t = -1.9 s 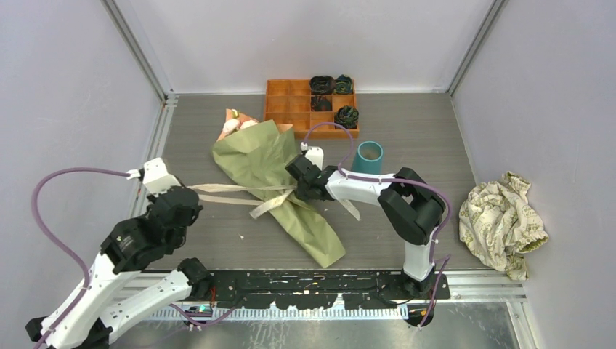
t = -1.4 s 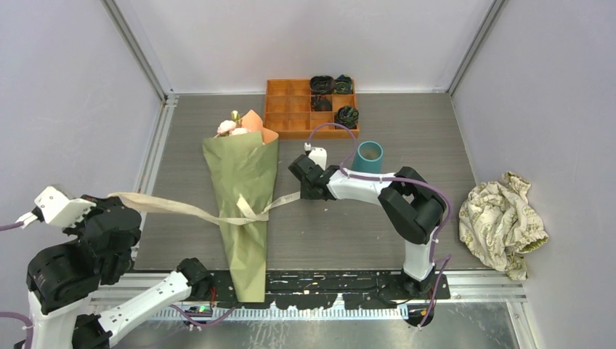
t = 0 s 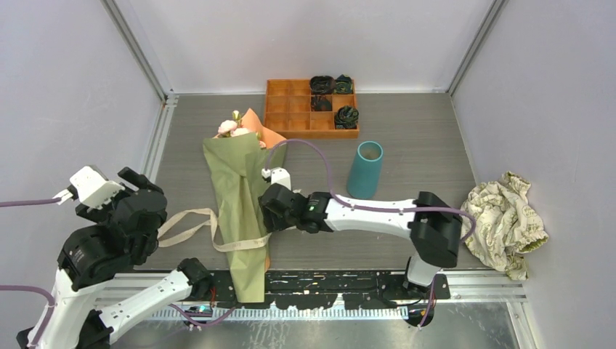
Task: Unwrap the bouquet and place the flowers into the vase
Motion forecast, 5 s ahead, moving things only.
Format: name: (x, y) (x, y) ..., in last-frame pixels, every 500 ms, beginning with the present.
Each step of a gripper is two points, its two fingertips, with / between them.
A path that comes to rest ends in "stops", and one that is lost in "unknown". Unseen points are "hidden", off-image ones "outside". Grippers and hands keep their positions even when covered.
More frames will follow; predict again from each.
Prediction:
beige ribbon: (211, 232) (213, 234) (214, 236) (215, 236) (215, 237) (214, 241) (213, 250) (219, 253) (219, 255) (220, 256) (226, 260)
green and orange wrapping paper: (241, 196) (253, 197) (261, 198) (262, 198) (262, 198) (259, 198) (252, 199) (255, 198) (260, 198) (258, 198) (263, 202)
pale pink rose stem: (244, 174) (246, 174) (246, 174) (246, 174) (246, 174) (244, 174) (244, 173) (249, 172) (249, 172) (251, 171) (266, 166)
peach rose stem: hidden hidden hidden hidden hidden hidden (240, 184) (245, 182) (245, 182) (247, 181) (258, 175)
pink rose stem: hidden hidden hidden hidden hidden hidden (232, 188) (236, 188) (237, 187) (239, 187) (247, 184)
orange-peach rose stem: (251, 186) (252, 186) (252, 186) (252, 186) (251, 186) (250, 186) (252, 186) (257, 185) (257, 185) (258, 185) (267, 183)
pink rose stem: hidden hidden hidden hidden hidden hidden (236, 185) (241, 184) (241, 184) (242, 183) (253, 178)
robot's left gripper: (118, 194)/(143, 174) (121, 200)/(145, 180) (142, 194)/(167, 177) (169, 182)/(197, 170) (155, 183)/(182, 169) (148, 185)/(175, 171) (141, 187)/(168, 172) (147, 184)/(174, 170) (165, 177)/(193, 166) (216, 192)/(238, 186) (214, 214)/(232, 206)
robot's right gripper: (266, 222)/(281, 216) (243, 210)/(259, 203) (288, 217)/(302, 214) (272, 191)/(288, 190) (262, 200)/(264, 199) (216, 192)/(217, 192) (192, 213)/(202, 215) (211, 197)/(229, 199) (240, 192)/(253, 192) (243, 208)/(249, 207) (265, 202)/(270, 202)

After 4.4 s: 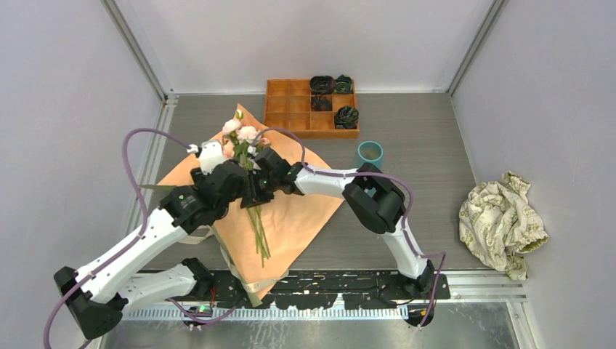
beige ribbon: (219, 255) (223, 258) (248, 272) (268, 283) stops
green and orange wrapping paper: (258, 198) (262, 202) (269, 202) (274, 202) stops
pale pink rose stem: (249, 172) (265, 166) (272, 164) (278, 162) (279, 161) (286, 154) (318, 121) (351, 88) (378, 66) (376, 107) (381, 114)
peach rose stem: (245, 182) (257, 176) (261, 173) stops
pink rose stem: (238, 187) (246, 184) (252, 182) stops
orange-peach rose stem: (257, 185) (267, 183) (271, 182) stops
pink rose stem: (241, 184) (252, 178) (257, 176) stops
robot's left gripper: (216, 187)/(238, 181) (213, 213)/(232, 205) (217, 221)/(230, 214) (218, 192)/(230, 187) (212, 190)/(225, 185) (213, 193)/(225, 188) (212, 194)/(225, 189) (217, 193)/(229, 189) (224, 190)/(236, 186) (230, 190)/(242, 185) (246, 182)/(259, 178)
robot's right gripper: (242, 206)/(247, 205) (260, 204)/(266, 204) (272, 199)/(284, 199) (265, 157)/(291, 153) (280, 161)/(292, 159) (283, 161)/(285, 160) (287, 143)/(288, 143) (339, 76)/(340, 76) (376, 66)/(376, 66) (374, 107)/(377, 107) (374, 119)/(409, 122)

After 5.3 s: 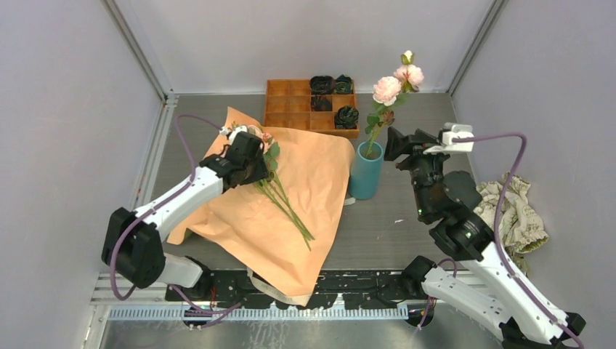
peach rose stem: (265, 171) (265, 171) (263, 163) (254, 120) (300, 79) (353, 60) (356, 79) (359, 98) (364, 104) stops
robot's left gripper: (253, 176)/(266, 172) (260, 178)/(270, 175) (262, 181)/(264, 180) (255, 149)/(257, 148) (308, 103)/(309, 103) (368, 65)/(370, 66) (374, 97)/(380, 101) (356, 106)/(377, 118) (249, 112)/(273, 116) (203, 147)/(226, 145) (183, 155)/(206, 151)
robot's right gripper: (390, 127)/(415, 128) (381, 132)/(405, 133) (380, 133)/(404, 134) (386, 135)/(409, 136) (409, 145)/(430, 145) (420, 157)/(441, 155) (422, 161)/(445, 159) (411, 160)/(435, 156) (344, 143)/(366, 136) (270, 181)/(281, 175) (258, 205)/(268, 198)

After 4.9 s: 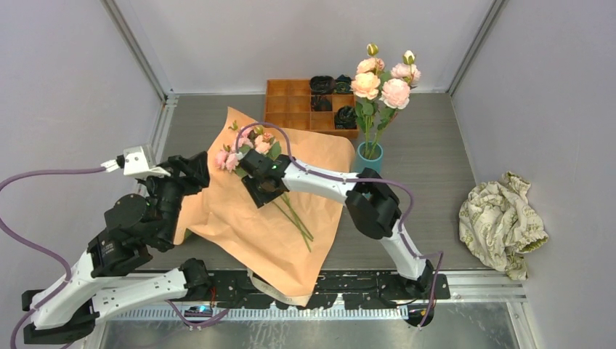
pink rose stem: (256, 180) (256, 180) (256, 178) (249, 155) (294, 89) (354, 68) (380, 69) (370, 101) (358, 128) (354, 134) (354, 133)
robot's left gripper: (185, 154)/(207, 150) (175, 159)/(197, 155) (174, 162)/(195, 157) (169, 164)/(189, 159) (174, 163)/(194, 158) (197, 159)/(219, 156) (200, 157)/(222, 154) (209, 156)/(233, 154) (224, 156)/(254, 155) (250, 147)/(284, 147) (254, 151)/(271, 142)
robot's right gripper: (260, 205)/(270, 198) (254, 194)/(265, 186) (261, 186)/(262, 186) (256, 162)/(256, 161) (301, 115)/(302, 114) (364, 70)/(365, 70) (377, 83)/(378, 83) (372, 111)/(377, 111) (367, 124)/(402, 125) (389, 115)/(424, 118) (367, 132)/(397, 126)

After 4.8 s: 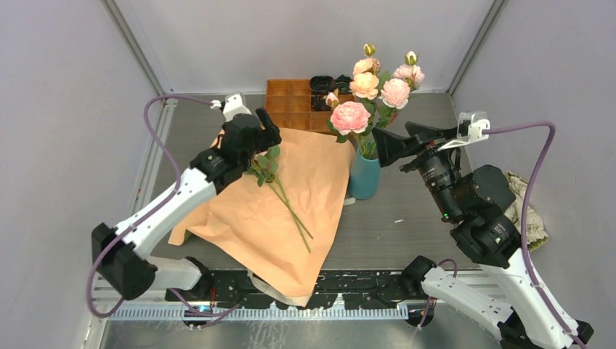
orange-peach rose stem: (274, 180) (275, 180) (276, 180) (284, 179) (282, 169) (292, 126) (340, 105) (416, 99) (396, 78) (379, 71) (375, 98)
robot's left gripper: (256, 137)/(277, 129) (265, 159)/(279, 152) (269, 169)/(281, 164) (278, 169)/(278, 169) (275, 150)/(276, 150) (288, 118)/(289, 117) (346, 114)/(348, 115) (419, 100)/(420, 101) (399, 66)/(401, 67) (376, 68)/(378, 68) (373, 95)/(381, 97)
robot's right gripper: (373, 126)/(404, 121) (360, 144)/(388, 138) (365, 148)/(393, 143) (364, 150)/(392, 145) (365, 150)/(393, 146) (376, 153)/(403, 149) (410, 159)/(436, 155) (431, 167)/(455, 164) (428, 166)/(453, 164) stops

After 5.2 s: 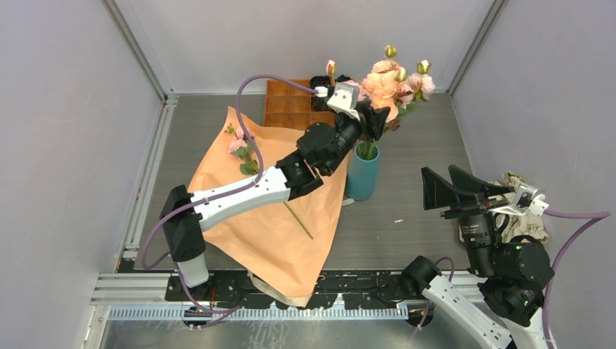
pink rose stem: (262, 174) (262, 174) (262, 174) (262, 174) (262, 174) (262, 174) (262, 174) (263, 175) (263, 177) (305, 146) (362, 103)
robot's left gripper: (372, 100)/(388, 106) (359, 109)/(378, 115) (300, 126)/(316, 131) (205, 140)/(219, 138) (160, 160)/(171, 153) (143, 169)/(153, 162) (147, 169)/(156, 163) (144, 170)/(154, 163) (144, 169)/(153, 163) (149, 169)/(157, 164) (159, 167)/(169, 162)
robot's right gripper: (423, 164)/(448, 162) (418, 163)/(443, 161) (391, 156)/(418, 151) (323, 124)/(348, 115) (237, 177)/(264, 157) (246, 206)/(268, 191) (255, 170)/(276, 163) (250, 180)/(268, 175) (259, 178)/(260, 178) (257, 177)/(259, 176) (351, 102)/(354, 101)

